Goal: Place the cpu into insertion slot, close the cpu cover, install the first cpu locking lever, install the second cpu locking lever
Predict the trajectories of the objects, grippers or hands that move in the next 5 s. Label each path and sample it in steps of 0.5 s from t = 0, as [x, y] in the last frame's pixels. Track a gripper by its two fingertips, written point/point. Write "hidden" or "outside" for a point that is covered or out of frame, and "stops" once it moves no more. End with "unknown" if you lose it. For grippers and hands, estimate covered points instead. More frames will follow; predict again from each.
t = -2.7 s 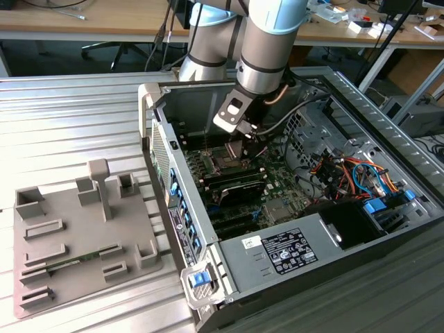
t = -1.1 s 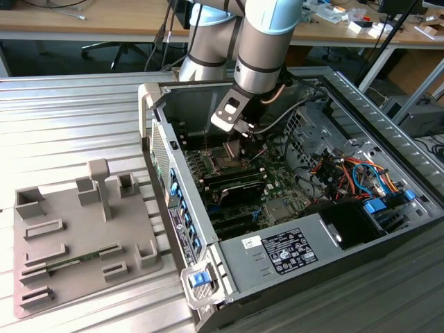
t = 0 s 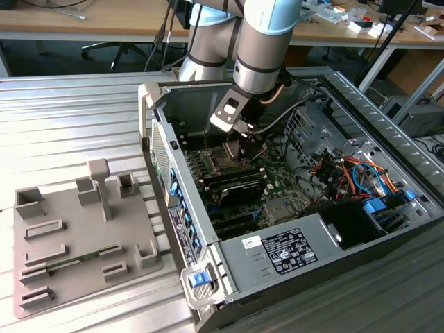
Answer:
gripper: [243, 153]/[235, 138] [244, 154]/[235, 140] [243, 155]/[235, 141] [240, 155]/[232, 142] [239, 156]/[231, 142] [238, 157]/[229, 143] [237, 158]/[229, 144] [236, 159]/[228, 145] stops

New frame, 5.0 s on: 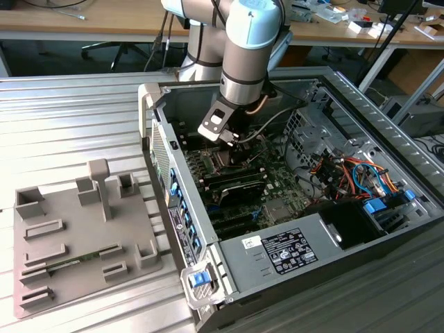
gripper: [234, 162]/[227, 148] [234, 161]/[226, 147] [233, 161]/[226, 148] [234, 162]/[226, 148] [234, 162]/[226, 148] [234, 163]/[226, 147] [234, 157]/[227, 143] [230, 152]/[229, 149] stops

